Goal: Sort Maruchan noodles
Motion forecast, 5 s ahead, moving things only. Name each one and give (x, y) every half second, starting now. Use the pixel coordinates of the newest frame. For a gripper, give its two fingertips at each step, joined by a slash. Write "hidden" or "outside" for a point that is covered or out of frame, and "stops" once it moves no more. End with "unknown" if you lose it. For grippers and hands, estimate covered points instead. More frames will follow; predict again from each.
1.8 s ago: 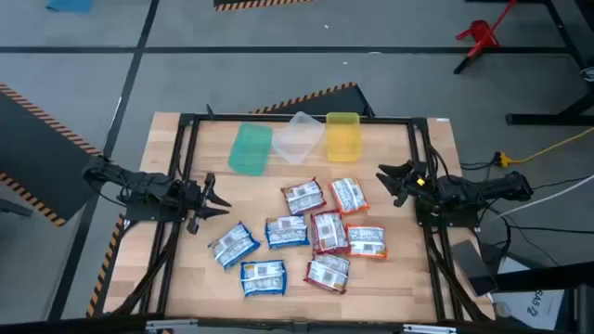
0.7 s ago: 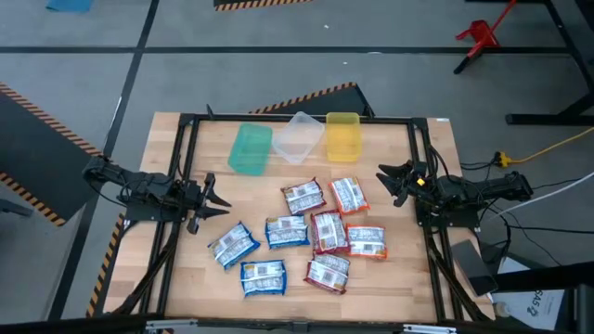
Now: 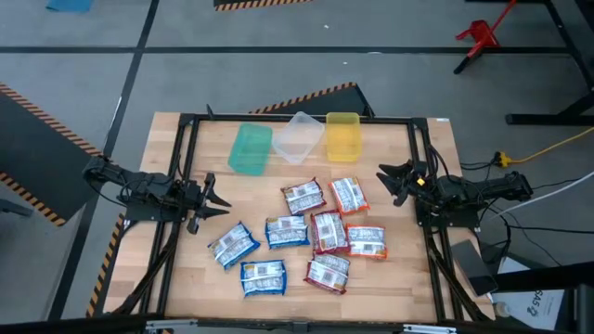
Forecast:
robot's left gripper: (231, 206)/(229, 211) (232, 202)/(230, 207) (229, 197)/(228, 202) (215, 173)/(214, 178) (216, 167)/(215, 171) (216, 163)/(215, 168) (216, 158)/(216, 162) stops
robot's right gripper: (376, 173)/(379, 166) (376, 176)/(377, 168) (379, 170)/(381, 162) (370, 172)/(376, 162) (348, 188)/(358, 174) (347, 196)/(362, 182) (348, 204)/(360, 189) (355, 189)/(368, 175) (348, 194)/(362, 181) (345, 196)/(359, 184) (342, 196)/(355, 184)

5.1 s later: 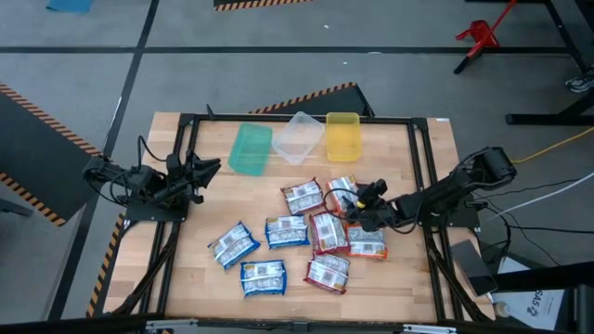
orange noodle packet: (345, 194) (346, 192) (347, 190) (344, 189) (339, 189) (339, 175) (344, 135) (343, 130) (345, 134) stops
robot's right gripper: (342, 196)/(354, 185) (340, 197)/(351, 187) (343, 194)/(350, 188) (347, 190)/(347, 190) (337, 191)/(337, 191) (337, 180)/(337, 180) (345, 136)/(345, 136) (345, 126)/(345, 126) (345, 129)/(345, 129) (344, 130)/(344, 130) (333, 131)/(340, 127)

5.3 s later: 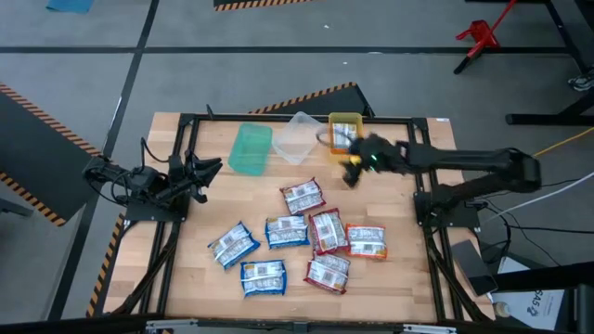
orange noodle packet: (366, 241) (366, 241) (366, 241) (366, 240) (365, 238) (367, 232) (365, 227) (363, 222) (363, 220) (364, 215) (366, 210)
robot's right gripper: (340, 165)/(346, 156) (358, 223)/(361, 210) (360, 241)/(363, 228) (358, 244)/(361, 231) (359, 239)/(360, 235) (360, 232)/(360, 232) (354, 208)/(354, 208) (355, 228)/(357, 222) (358, 226)/(363, 210) (362, 216)/(362, 214) (361, 208)/(361, 208)

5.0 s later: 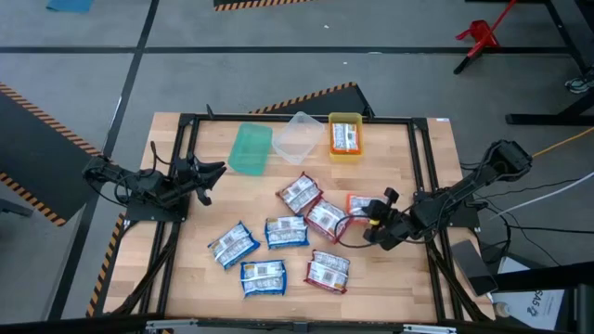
orange noodle packet: (366, 210) (367, 209) (367, 209) (368, 205) (365, 203) (363, 201) (363, 201) (364, 196) (365, 189) stops
robot's right gripper: (361, 208)/(361, 208) (360, 204)/(360, 203) (368, 216)/(375, 202) (368, 217)/(374, 206) (371, 211)/(371, 210) (368, 207)/(368, 207) (358, 208)/(362, 197) (360, 195)/(363, 187) (362, 190)/(362, 190) (354, 188)/(354, 188) (369, 197)/(374, 186)

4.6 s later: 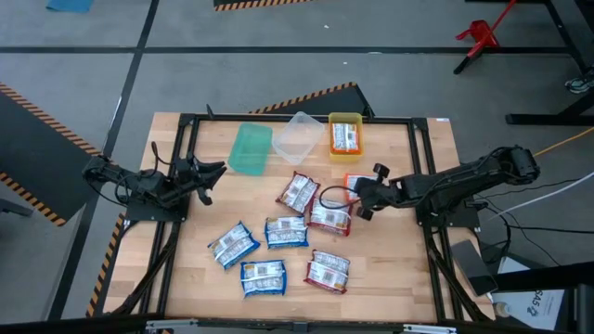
orange noodle packet: (364, 190) (364, 190) (364, 190) (360, 189) (353, 191) (347, 192) (347, 195) (348, 195) (349, 193) (351, 191) (345, 190)
robot's right gripper: (358, 188)/(358, 187) (370, 195)/(377, 182) (370, 194)/(377, 182) (367, 195)/(373, 183) (364, 198)/(365, 197) (352, 197)/(352, 197) (343, 191)/(345, 188) (337, 195)/(343, 178) (344, 192)/(351, 182) (348, 186)/(349, 186) (340, 185)/(340, 185)

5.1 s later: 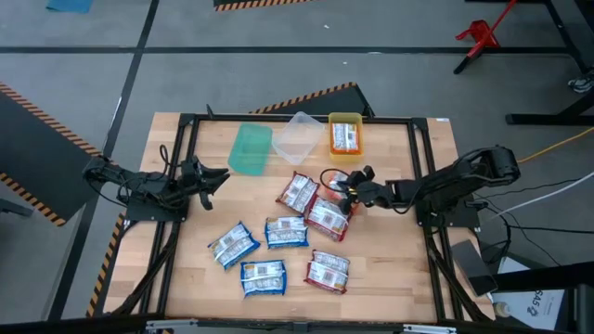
robot's right gripper: (337, 183)/(337, 183) (329, 181)/(330, 180) (336, 190)/(343, 176) (337, 192)/(342, 178) (334, 194)/(339, 180) (337, 191)/(340, 184) (339, 186)/(339, 186) (331, 181)/(331, 180) (349, 176)/(353, 170) (360, 187)/(369, 173) (356, 185)/(362, 171)

